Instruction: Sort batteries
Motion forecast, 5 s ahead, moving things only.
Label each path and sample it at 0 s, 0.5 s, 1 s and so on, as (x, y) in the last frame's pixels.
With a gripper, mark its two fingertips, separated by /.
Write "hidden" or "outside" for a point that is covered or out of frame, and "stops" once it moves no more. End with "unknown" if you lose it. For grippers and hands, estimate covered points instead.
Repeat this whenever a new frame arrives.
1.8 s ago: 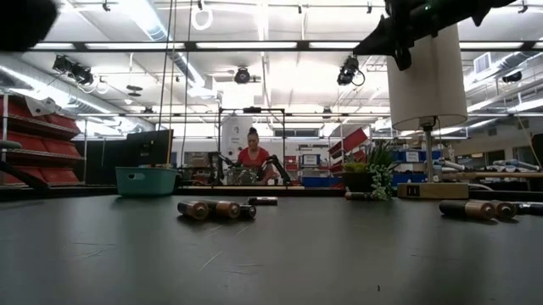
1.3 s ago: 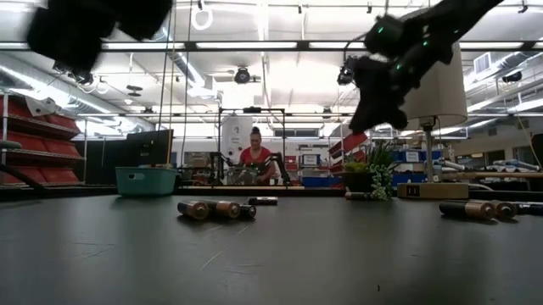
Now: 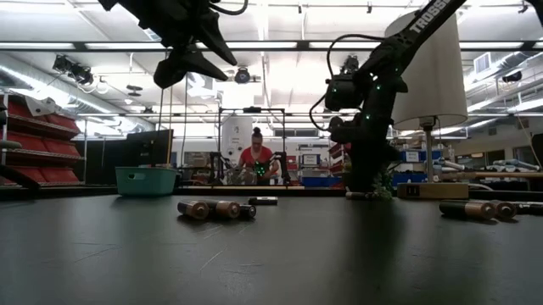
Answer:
black and copper battery: (358, 196) (358, 196) (358, 196) (358, 196) (358, 196) (354, 196) (349, 196) (344, 197) (347, 197) (350, 197) (353, 196)
right gripper: (356, 194)/(352, 189) (355, 193)/(350, 189) (356, 194)/(351, 190) (355, 197)/(351, 193) (355, 200)/(350, 197) (350, 191)/(345, 187) (344, 179)/(339, 175) (339, 167)/(333, 163) (341, 183)/(337, 179) (344, 198)/(340, 195) (349, 198)/(344, 195)

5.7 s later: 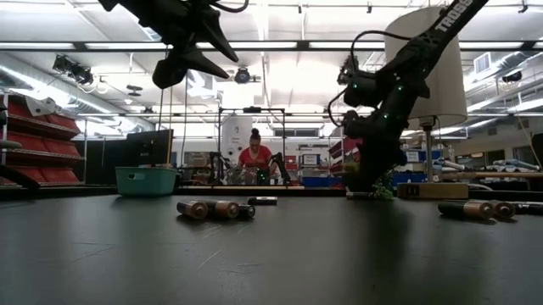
black and copper battery: (358, 196) (358, 196) (358, 196) (358, 196) (358, 196) (353, 196) (340, 197) stops
right gripper: (356, 191)/(350, 188) (356, 193)/(350, 189) (356, 194)/(350, 191) (356, 199)/(351, 195) (356, 202)/(351, 198) (352, 199)/(347, 196) (337, 190)/(332, 186) (336, 189)/(331, 186) (339, 200)/(334, 195) (343, 202)/(339, 199) (345, 202)/(341, 199)

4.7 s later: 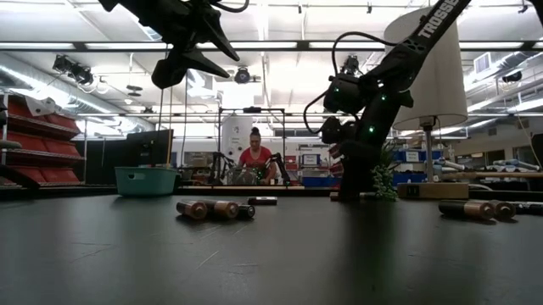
black and copper battery: (343, 197) (341, 197) (339, 197) (337, 197) (333, 196) (309, 144) (287, 89) (283, 75) (282, 71) (280, 70) (279, 65)
left gripper: (229, 75)/(239, 59) (229, 75)/(239, 60) (229, 75)/(239, 60) (229, 75)/(240, 60) (230, 75)/(240, 61) (234, 79)/(245, 63) (244, 84)/(256, 64) (269, 82)/(283, 58) (274, 82)/(286, 59) (277, 78)/(285, 64) (275, 70)/(280, 60)
right gripper: (344, 202)/(341, 199) (345, 202)/(342, 199) (346, 202)/(342, 199) (346, 202)/(342, 199) (342, 201)/(339, 198) (318, 151)/(316, 147) (296, 97)/(293, 93) (294, 84)/(291, 80) (291, 80)/(289, 76) (289, 75)/(286, 72) (294, 71)/(291, 66)

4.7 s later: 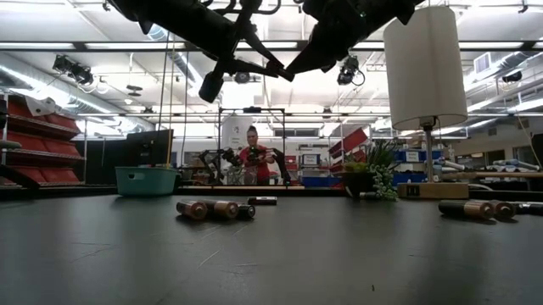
left gripper: (278, 76)/(283, 67) (273, 65)/(278, 56) outside outside outside outside outside outside (222, 68)/(238, 39) (231, 66)/(246, 37) (232, 65)/(247, 37)
right gripper: (288, 73)/(285, 69) (298, 70)/(295, 64) (319, 92)/(316, 87) (312, 87)/(309, 82) (315, 94)/(313, 88) (326, 107)/(323, 102) (336, 121)/(334, 116) (345, 150)/(342, 145) (353, 189)/(350, 184) (355, 198)/(350, 194) (355, 198)/(351, 194)

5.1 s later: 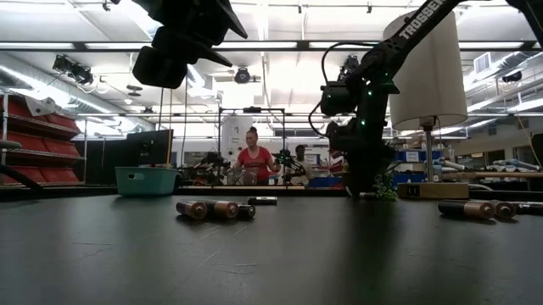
black and copper battery: (370, 196) (370, 196) (367, 196) (346, 196) (329, 197) (329, 197) (329, 197) (329, 197) (329, 197) (329, 197) (324, 184)
right gripper: (356, 198)/(351, 194) (360, 199)/(354, 196) (360, 201)/(355, 197) (347, 180)/(343, 177) (333, 162)/(330, 159) (315, 155)/(311, 151) (328, 181)/(325, 176) (328, 184)/(325, 179) (330, 193)/(328, 189) (331, 199)/(329, 195) (326, 187)/(323, 184)

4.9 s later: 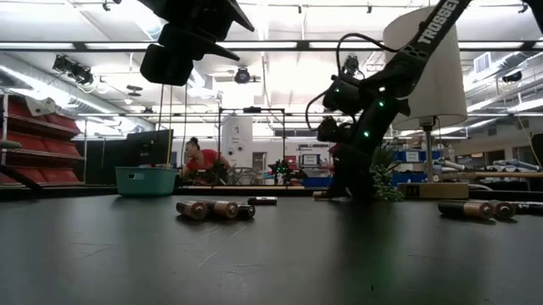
black and copper battery: (326, 195) (315, 138) (309, 50) (305, 61) (304, 61) (294, 59) (278, 56) (261, 52) hidden hidden hidden
left gripper: (240, 59)/(255, 30) (247, 65)/(260, 39) (274, 64)/(284, 42) (288, 65)/(299, 39) (297, 69)/(305, 49) (290, 68)/(297, 51) (272, 63)/(279, 48) (255, 58)/(261, 43) outside outside outside
right gripper: (329, 198)/(327, 195) (314, 142)/(311, 138) (312, 62)/(309, 52) (310, 71)/(307, 63) (307, 71)/(305, 62) (308, 72)/(309, 59) (310, 74)/(316, 53) (313, 83)/(319, 61) (314, 90)/(317, 74) stops

